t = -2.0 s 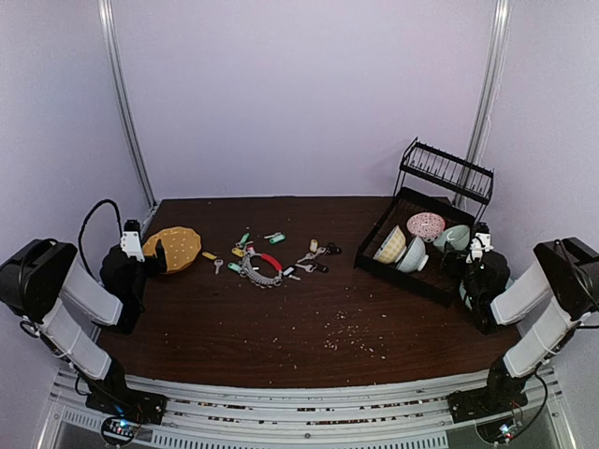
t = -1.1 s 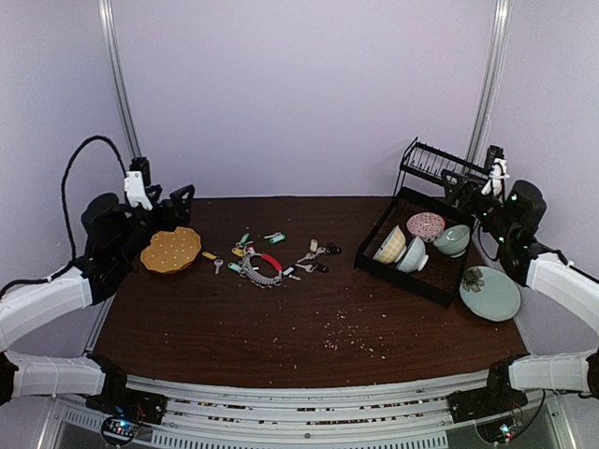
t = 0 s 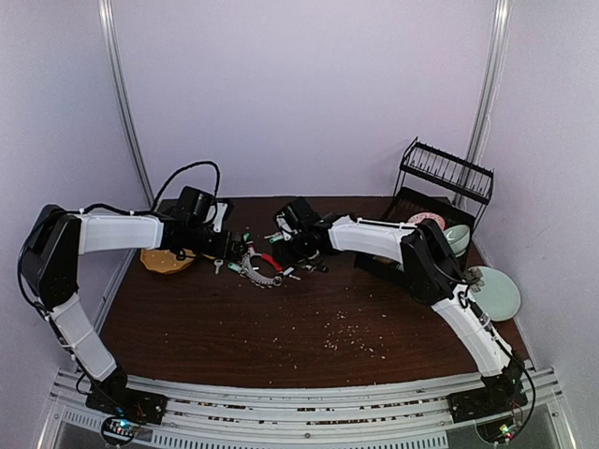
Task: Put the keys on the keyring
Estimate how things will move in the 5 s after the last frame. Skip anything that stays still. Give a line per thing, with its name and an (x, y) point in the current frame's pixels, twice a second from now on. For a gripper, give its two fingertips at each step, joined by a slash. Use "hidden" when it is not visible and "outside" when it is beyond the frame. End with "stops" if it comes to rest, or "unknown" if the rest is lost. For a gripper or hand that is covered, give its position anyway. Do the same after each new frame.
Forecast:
large metal keyring with red grip and tags: (261, 269) (261, 269) (277, 297) (298, 328) (307, 338) stops
key with yellow tag: (213, 260) (213, 260) (213, 260) (213, 260) (213, 260) (213, 260) (213, 260) (213, 259) (214, 261) (216, 263) (254, 258)
left gripper: (246, 247)/(243, 254) (242, 240)/(239, 247) (235, 243)/(233, 248) (229, 246)/(225, 251) (224, 250)/(217, 254) (223, 263)/(214, 264) (222, 262)/(214, 264) (218, 249)/(210, 252) (220, 254)/(213, 257) (222, 259)/(217, 261) (259, 251)/(255, 254)
right gripper: (274, 253)/(278, 261) (269, 265)/(276, 272) (289, 300)/(298, 306) (315, 333)/(324, 338) (323, 343)/(332, 347) (323, 346)/(331, 349) (323, 346)/(331, 349) (323, 346)/(331, 349) (321, 347)/(330, 350) (319, 348)/(330, 351) (308, 295)/(315, 299)

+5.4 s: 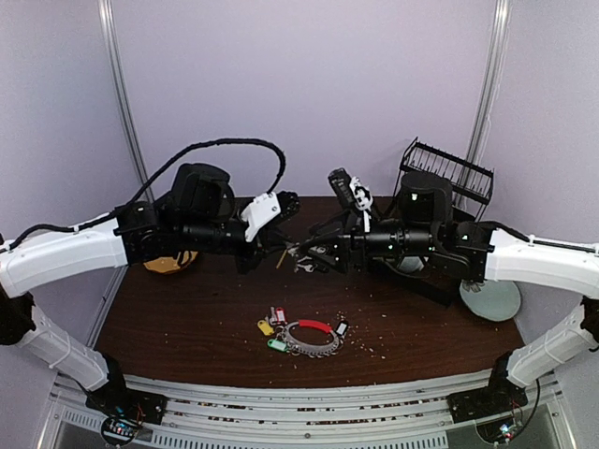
key with yellow tag: (287, 254) (294, 254) (290, 247) (297, 253) (300, 252) (303, 247) (307, 243) (309, 240) (306, 245) (298, 259) (301, 248)
left gripper: (291, 242)/(289, 247) (298, 238)/(296, 242) (297, 233)/(295, 237) (290, 238)/(290, 247) (291, 247)/(295, 261) (297, 239)/(300, 249) (303, 234)/(303, 241) (305, 230)/(306, 236) (301, 228)/(302, 233) (291, 228)/(291, 233) (297, 240)/(299, 245)
right gripper: (299, 247)/(301, 253) (303, 233)/(303, 237) (296, 237)/(297, 241) (297, 240)/(298, 244) (302, 240)/(303, 243) (305, 233)/(306, 237) (307, 228)/(308, 233) (308, 226)/(309, 231) (305, 232)/(306, 236) (298, 244)/(299, 247) (300, 236)/(301, 240)

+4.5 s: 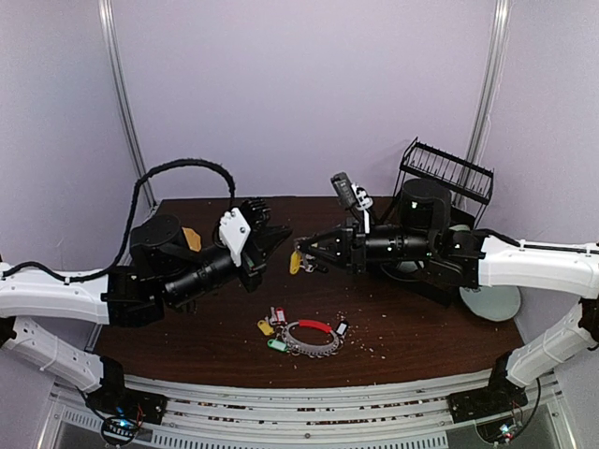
key with yellow tag: (298, 259) (301, 248) (301, 243) (300, 242) (297, 245) (297, 252) (316, 245) (312, 256) (304, 267) stops
left gripper: (290, 227)/(291, 232) (297, 239)/(298, 245) (298, 243)/(300, 249) (297, 240)/(299, 248) (292, 241)/(294, 246) (295, 249)/(296, 253) (319, 238)/(319, 242) (317, 245)/(316, 250) (309, 254)/(308, 259) stops
right gripper: (298, 244)/(299, 248) (300, 236)/(301, 241) (299, 232)/(300, 237) (299, 232)/(299, 237) (299, 241)/(300, 246) (315, 243)/(315, 248) (324, 243)/(326, 252) (318, 252)/(320, 259) (311, 260)/(313, 265) stops

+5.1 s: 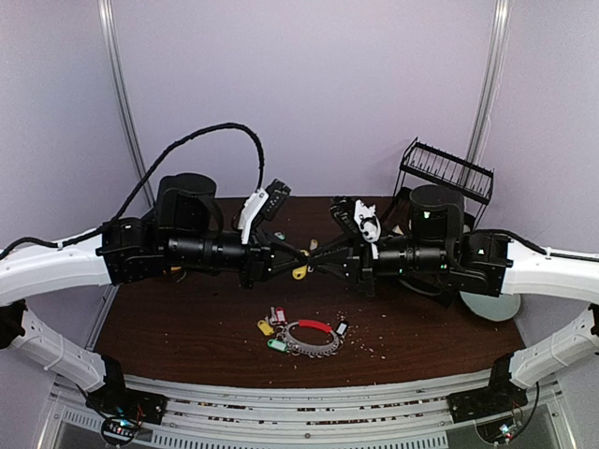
key with yellow tag: (302, 269) (302, 270) (302, 271) (303, 274) (303, 275) (302, 278) (296, 282) (292, 283) (290, 280) (288, 276) (291, 269)
left gripper: (307, 258)/(306, 262) (307, 259)/(306, 263) (307, 260)/(306, 265) (309, 263)/(308, 267) (309, 264)/(308, 268) (309, 267)/(308, 272) (303, 272)/(302, 276) (298, 274)/(296, 279) (295, 272)/(294, 276) (292, 269)/(291, 273) (289, 274)/(288, 279)
right gripper: (308, 258)/(310, 264) (308, 256)/(310, 262) (309, 254)/(311, 260) (312, 259)/(313, 266) (312, 259)/(314, 266) (310, 263)/(312, 269) (312, 260)/(314, 266) (312, 260)/(314, 266) (303, 268)/(306, 274) (294, 275)/(297, 281) (298, 270)/(300, 275)

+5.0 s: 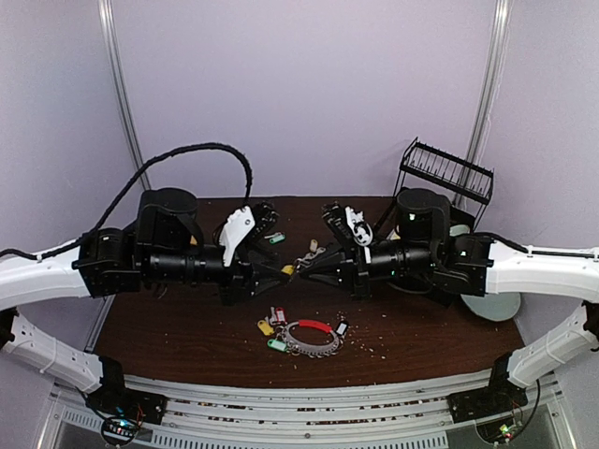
key with yellow tag: (291, 269) (291, 254) (290, 244) (289, 243) (287, 244) (286, 247) (288, 246) (287, 265) (291, 324) stops
left gripper: (289, 275)/(288, 280) (283, 262)/(282, 270) (273, 233)/(273, 238) (283, 237)/(282, 242) (285, 237)/(284, 243) (284, 237)/(283, 242) (285, 238)/(284, 242) (283, 241)/(282, 246) (280, 248)/(279, 253) (266, 274)/(264, 279) (261, 284)/(259, 289)
right gripper: (299, 271)/(300, 276) (297, 250)/(299, 256) (288, 243)/(290, 248) (288, 245)/(289, 250) (287, 246)/(289, 251) (286, 246)/(288, 251) (286, 246)/(288, 251) (284, 256)/(287, 261) (293, 260)/(297, 266) (304, 288)/(308, 294) (295, 318)/(305, 328)

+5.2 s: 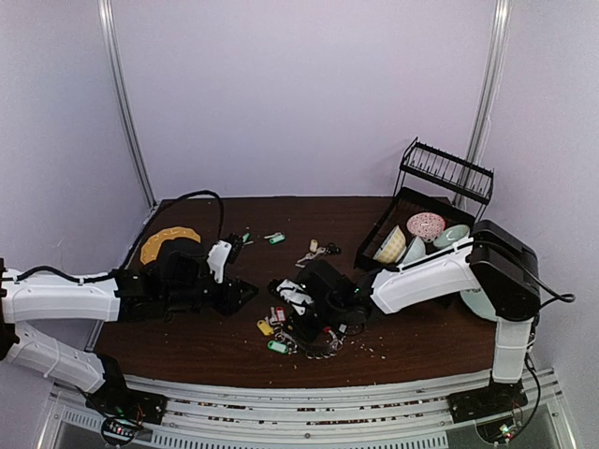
key with yellow tag: (294, 326) (293, 325) (292, 324) (296, 314) (296, 302) (294, 287) (292, 271) (290, 258) (286, 261) (285, 260) (311, 270)
left gripper: (258, 289)/(256, 294) (257, 288)/(256, 292) (257, 289)/(256, 294) (257, 290)/(256, 295) (284, 297)/(296, 324) (288, 283)/(297, 303) (292, 269)/(298, 281) (295, 256)/(299, 263) (290, 258)/(292, 264) (289, 261)/(290, 266) (310, 274)/(308, 279)
right gripper: (290, 332)/(303, 344) (293, 336)/(304, 346) (297, 341)/(304, 347) (307, 324)/(313, 328) (298, 290)/(299, 294) (297, 275)/(299, 280) (296, 259)/(298, 265) (294, 247)/(297, 254) (289, 255)/(292, 261) (291, 260)/(293, 266) (316, 270)/(319, 276)

